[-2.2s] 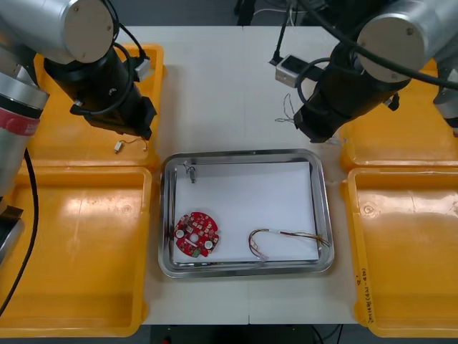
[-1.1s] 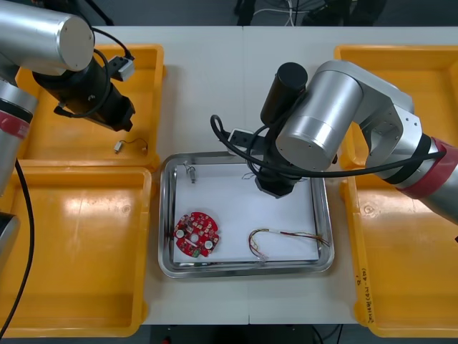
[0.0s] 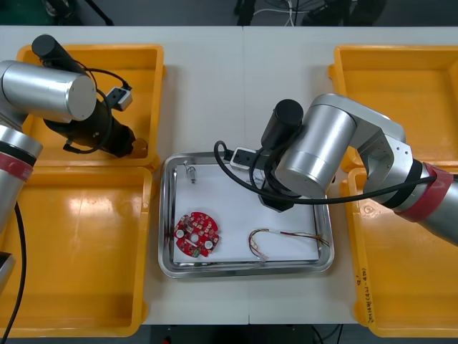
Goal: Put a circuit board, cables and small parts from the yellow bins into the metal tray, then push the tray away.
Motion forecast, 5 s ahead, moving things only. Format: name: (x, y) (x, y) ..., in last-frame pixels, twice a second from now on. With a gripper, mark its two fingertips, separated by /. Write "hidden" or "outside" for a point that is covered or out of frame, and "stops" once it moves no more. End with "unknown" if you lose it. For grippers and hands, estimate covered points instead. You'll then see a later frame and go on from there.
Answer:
small motor with curved wire: (129, 145) (129, 145) (122, 144) (112, 133) (133, 127) (174, 129) (198, 147) (219, 170) (224, 177) stops
robot's left gripper: (130, 150)/(112, 143) (123, 148)/(119, 146) (114, 151)/(110, 149) (99, 137)/(94, 135) (108, 110)/(102, 109) (157, 126)/(152, 125) (194, 162)/(188, 162) (212, 176)/(207, 175) (213, 180)/(208, 180) (217, 180)/(212, 180) (226, 180)/(204, 178)
robot's right gripper: (271, 193)/(275, 181) (270, 196)/(277, 176) (283, 182)/(293, 162) (322, 146)/(336, 129) (380, 107)/(402, 95) (441, 118)/outside outside outside outside outside (457, 172)/outside

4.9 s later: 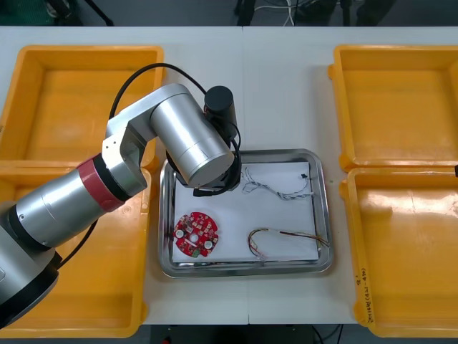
robot's left gripper: (226, 180)/(204, 178) (221, 178)/(198, 177) (197, 156)/(172, 158) (151, 130)/(126, 130) (113, 111)/(87, 112) (88, 123)/(63, 124) (75, 146)/(50, 147) (65, 156)/(39, 158) (57, 153)/(31, 155) (57, 159)/(31, 160) (56, 162)/(29, 164)
robot's right gripper: (457, 173)/outside (455, 173)/outside (453, 173)/outside (442, 177)/outside (405, 182)/(434, 184) (357, 188)/(386, 188) (291, 201)/(319, 201) (249, 228)/(276, 224) (236, 246)/(263, 243) (243, 273)/(269, 270) (231, 279)/(256, 278)

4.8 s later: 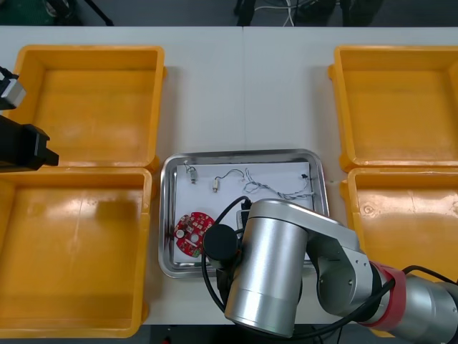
gray twisted cable: (278, 188) (278, 188) (278, 188) (278, 188) (278, 188) (278, 188) (277, 182) (277, 168) (276, 153) (275, 137) (273, 128)
small motor with curved wire: (225, 179) (225, 179) (225, 179) (225, 179) (225, 179) (225, 179) (225, 174) (225, 160) (225, 146) (225, 132) (224, 124)
metal tray: (245, 213) (245, 213) (245, 213) (245, 213) (245, 213) (245, 213) (245, 206) (244, 191) (244, 174) (244, 159) (243, 150)
robot's left gripper: (57, 162)/(30, 163) (52, 168)/(25, 170) stops
robot's right gripper: (236, 277)/(261, 276) (228, 287)/(253, 285) (229, 295)/(254, 293) (235, 289)/(259, 288) (235, 289)/(259, 288) (235, 288)/(259, 287) (234, 278)/(258, 277) (235, 262)/(258, 262) (237, 241)/(260, 242) (240, 224)/(262, 225) (241, 215)/(263, 218)

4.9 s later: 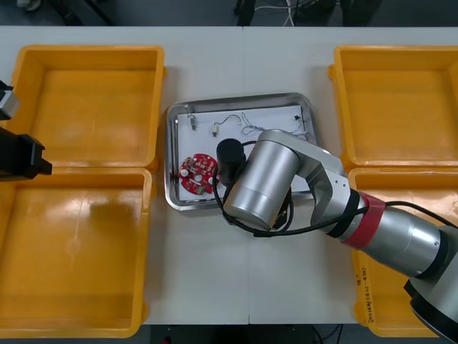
gray twisted cable: (273, 128) (273, 127) (273, 125) (273, 120) (274, 110) (274, 99) (274, 94) (273, 89) (272, 83) (271, 79) (269, 73)
small motor with curved wire: (224, 125) (224, 123) (224, 121) (224, 116) (225, 105) (226, 95) (226, 90) (226, 85) (225, 80) (225, 75) (224, 71)
metal tray: (243, 150) (243, 149) (243, 147) (243, 141) (244, 129) (245, 118) (245, 112) (244, 106) (244, 101) (244, 96) (243, 91)
robot's right gripper: (240, 216)/(262, 219) (240, 214)/(262, 217) (229, 214)/(251, 217) (227, 204)/(249, 206) (230, 192)/(251, 195) (235, 179)/(256, 183) (236, 177)/(257, 181) (231, 170)/(252, 170) (239, 159)/(260, 160) (241, 153)/(262, 154) (246, 145)/(267, 146)

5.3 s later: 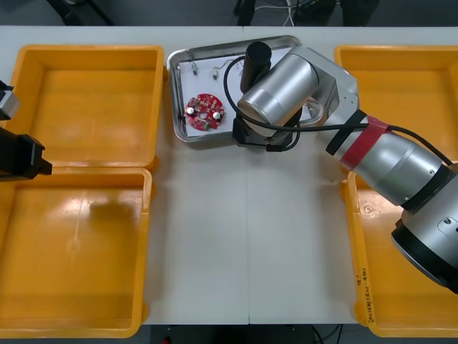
robot's right gripper: (246, 141)/(267, 143) (246, 138)/(266, 140) (246, 136)/(267, 138) (248, 129)/(268, 131) (252, 129)/(273, 132) (257, 140)/(279, 142) (259, 131)/(281, 133) (271, 128)/(295, 129) (277, 118)/(303, 118) (290, 113)/(317, 115) (328, 118)/(355, 123)

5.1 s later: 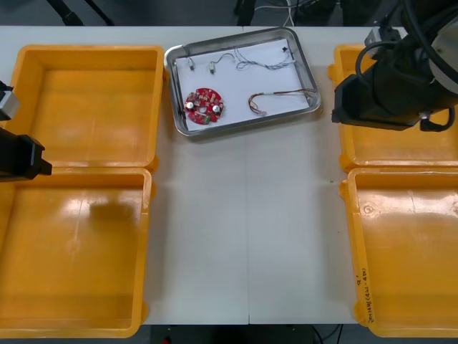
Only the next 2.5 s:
robot's right gripper: (335, 118)/(362, 122) (399, 128)/(427, 130) (447, 170)/outside outside outside outside

